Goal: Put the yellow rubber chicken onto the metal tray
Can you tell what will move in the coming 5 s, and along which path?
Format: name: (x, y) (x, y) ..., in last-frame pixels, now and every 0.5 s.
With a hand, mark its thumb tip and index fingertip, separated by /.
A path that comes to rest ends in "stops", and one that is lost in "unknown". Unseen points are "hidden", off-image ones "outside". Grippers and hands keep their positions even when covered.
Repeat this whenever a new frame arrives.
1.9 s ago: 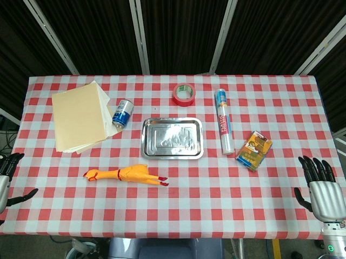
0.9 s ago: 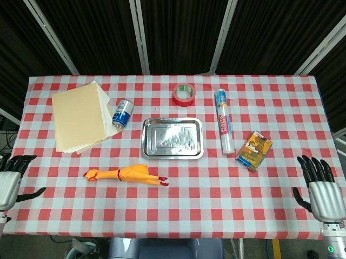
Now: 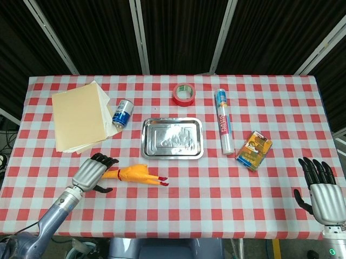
yellow rubber chicken: (128, 175) (128, 175) (128, 173) (130, 167) (125, 155) (141, 163) (149, 160) (157, 157) (168, 156) (182, 158) (188, 157)
left hand: (112, 189)/(118, 161) (125, 185)/(129, 163) (122, 179)/(123, 166) (125, 175)/(124, 161) (119, 162)/(121, 148) (136, 169)/(144, 155) (146, 165)/(153, 152) (154, 162)/(162, 149) (165, 161)/(173, 148) (179, 164)/(187, 150) (184, 164)/(193, 150)
right hand: (296, 190)/(299, 159) (302, 192)/(308, 161) (303, 192)/(309, 161) (303, 192)/(309, 161) (292, 188)/(296, 157) (260, 189)/(256, 156) (234, 187)/(226, 156) (217, 183)/(208, 154) (211, 177)/(203, 150) (207, 172)/(201, 144) (207, 172)/(202, 144)

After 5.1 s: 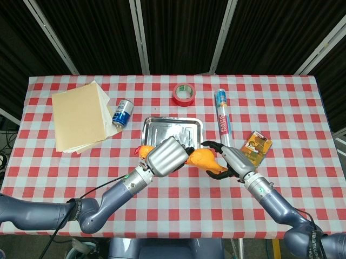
right hand: (207, 172)/(202, 144) (206, 168)/(202, 146) (206, 167)/(203, 147) (208, 169)/(205, 144) (210, 170)/(206, 140) (210, 167)/(206, 144) (211, 167)/(206, 144) (213, 169)/(207, 141) (213, 171)/(208, 142) (216, 167)/(212, 138) (218, 167)/(214, 137)

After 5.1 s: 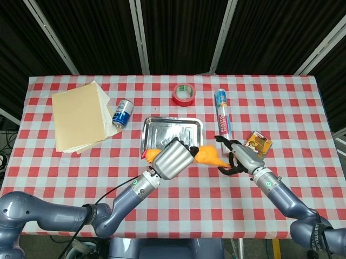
yellow rubber chicken: (194, 156) (194, 155) (196, 157) (196, 154) (195, 155) (191, 155) (179, 152) (162, 140) (160, 136) (167, 138) (166, 141)
left hand: (191, 162)/(198, 149) (190, 161)/(198, 148) (194, 163)/(202, 150) (192, 161)/(200, 148) (192, 161)/(199, 148) (187, 162)/(195, 148) (176, 159)/(182, 144) (159, 148)/(162, 132) (156, 143)/(157, 127) (164, 144)/(164, 129) (162, 145)/(165, 122)
right hand: (218, 168)/(215, 137) (218, 169)/(215, 136) (214, 167)/(212, 146) (214, 163)/(214, 142) (215, 167)/(215, 139) (220, 170)/(220, 130) (233, 164)/(236, 124) (245, 161)/(251, 121) (252, 159)/(259, 119) (255, 158)/(264, 118) (258, 157)/(268, 117)

